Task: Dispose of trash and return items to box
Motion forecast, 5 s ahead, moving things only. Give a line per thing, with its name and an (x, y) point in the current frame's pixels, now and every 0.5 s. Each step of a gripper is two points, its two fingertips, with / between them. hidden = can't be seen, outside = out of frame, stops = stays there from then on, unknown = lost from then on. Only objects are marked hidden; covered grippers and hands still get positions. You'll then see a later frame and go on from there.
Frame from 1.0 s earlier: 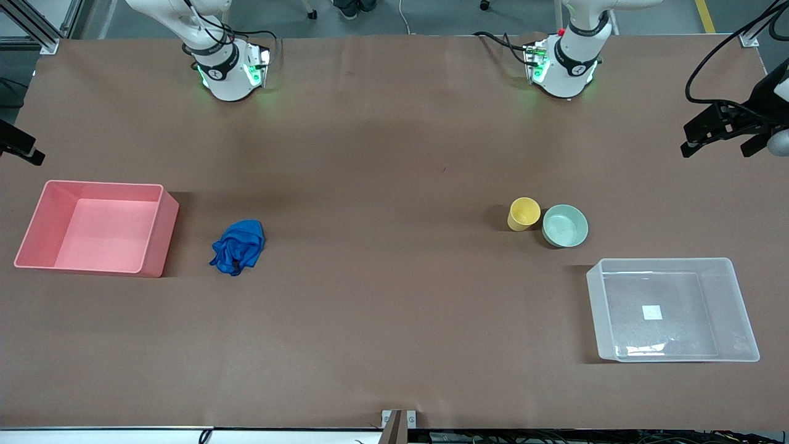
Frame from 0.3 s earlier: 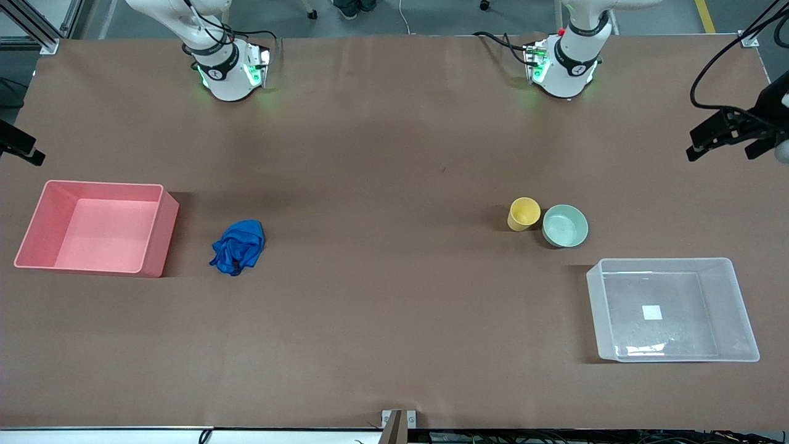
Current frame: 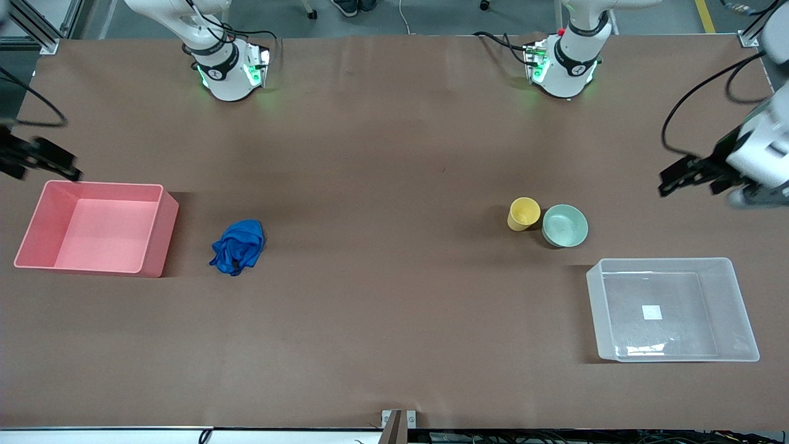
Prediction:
crumpled blue cloth: (239, 247) (239, 247) (239, 247) (239, 247) (225, 240) (144, 222) (106, 220) (120, 227) (127, 230) stops
green bowl: (565, 226) (565, 226) (565, 226) (563, 228) (573, 233) (615, 259) (645, 290) (641, 303) stops
robot's left gripper: (664, 191)/(711, 189) (605, 227)/(641, 225) (574, 238)/(604, 238) (571, 235)/(586, 235) (588, 235)/(589, 235) (636, 260)/(638, 260) (670, 301)/(672, 301) (661, 310)/(666, 311) (681, 316)/(714, 321) (676, 252)/(719, 258) (588, 208)/(625, 217)
robot's right gripper: (24, 174)/(75, 177) (160, 235)/(199, 234) (202, 256)/(235, 255) (218, 254)/(243, 252) (226, 248)/(232, 247) (131, 228)/(137, 228) (78, 226)/(84, 225) (114, 233)/(122, 232) (71, 235)/(102, 233) (13, 180)/(60, 184) outside/(36, 161)

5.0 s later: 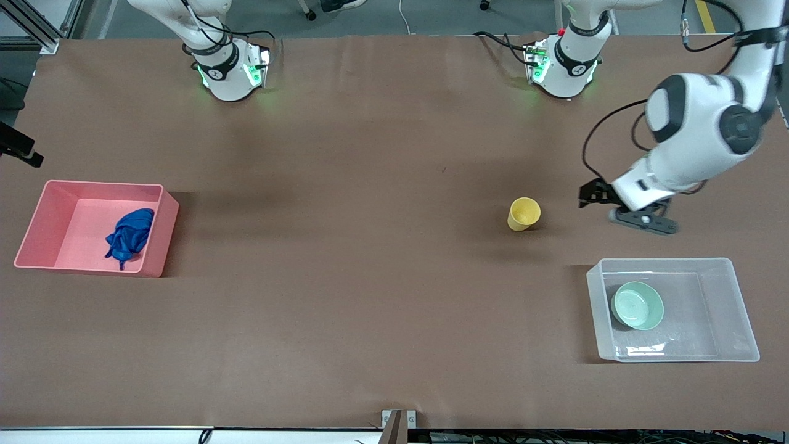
yellow cup: (524, 213) (524, 213) (524, 213) (556, 234) (597, 262) (638, 289) (642, 294) stops
robot's left gripper: (583, 206)/(618, 215) (540, 207)/(570, 218) (520, 218)/(542, 226) (532, 212)/(533, 212) (590, 240)/(591, 241) (651, 295)/(652, 295) (654, 300)/(655, 301) (652, 302)/(666, 305) (690, 292)/(738, 297) (717, 212)/(770, 214) (727, 171)/(783, 173)

